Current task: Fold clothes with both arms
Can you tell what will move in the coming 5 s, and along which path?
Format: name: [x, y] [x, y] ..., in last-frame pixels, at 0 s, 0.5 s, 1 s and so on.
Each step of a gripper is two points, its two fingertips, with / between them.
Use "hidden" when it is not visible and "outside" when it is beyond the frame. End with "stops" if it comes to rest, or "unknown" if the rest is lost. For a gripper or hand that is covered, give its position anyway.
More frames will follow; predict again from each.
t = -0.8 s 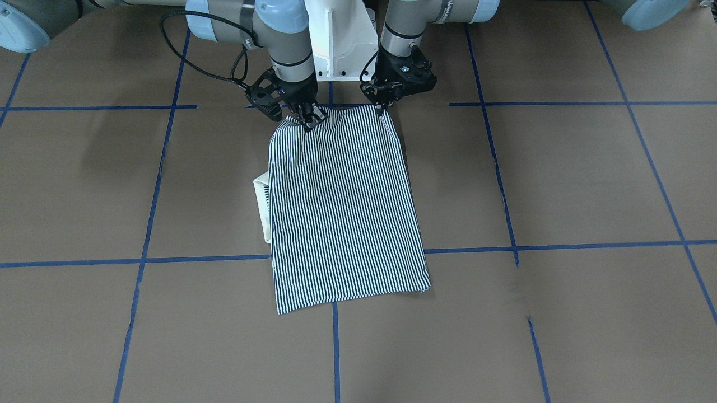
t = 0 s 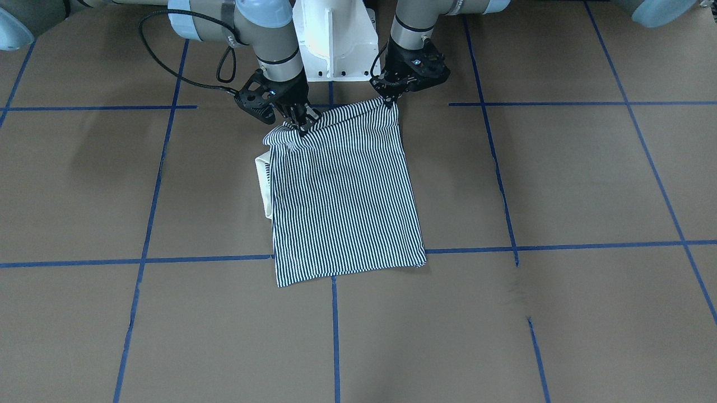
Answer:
striped shirt: [342, 198] [343, 210] [345, 221] [345, 227] [344, 233] [344, 238] stops
robot's left gripper: [389, 107]/[388, 107] [391, 124]/[390, 124] [398, 168]/[397, 169] [452, 246]/[439, 255] [474, 251]/[443, 270] [497, 243]/[465, 260] [508, 240]/[476, 257] [512, 242]/[480, 259] [515, 243]/[482, 260] [524, 244]/[490, 259] [623, 227]/[581, 234]
robot's right gripper: [304, 135]/[303, 134] [318, 163]/[317, 162] [322, 195]/[321, 195] [324, 282]/[312, 277] [332, 294]/[292, 279] [353, 266]/[309, 259] [347, 256]/[305, 257] [331, 268]/[289, 269] [294, 309]/[248, 311] [248, 327]/[196, 332] [124, 287]/[59, 295]

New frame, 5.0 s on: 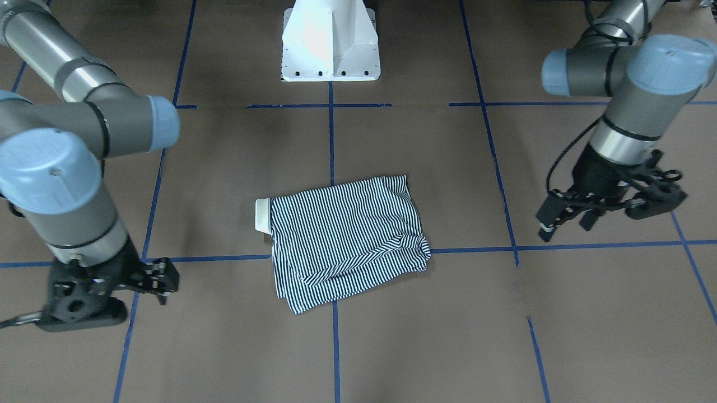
robot's left gripper: [611, 227]/[570, 235] outside/[700, 207] outside outside outside outside outside outside stops
robot's right gripper: [136, 291]/[72, 299] outside outside outside outside outside outside stops

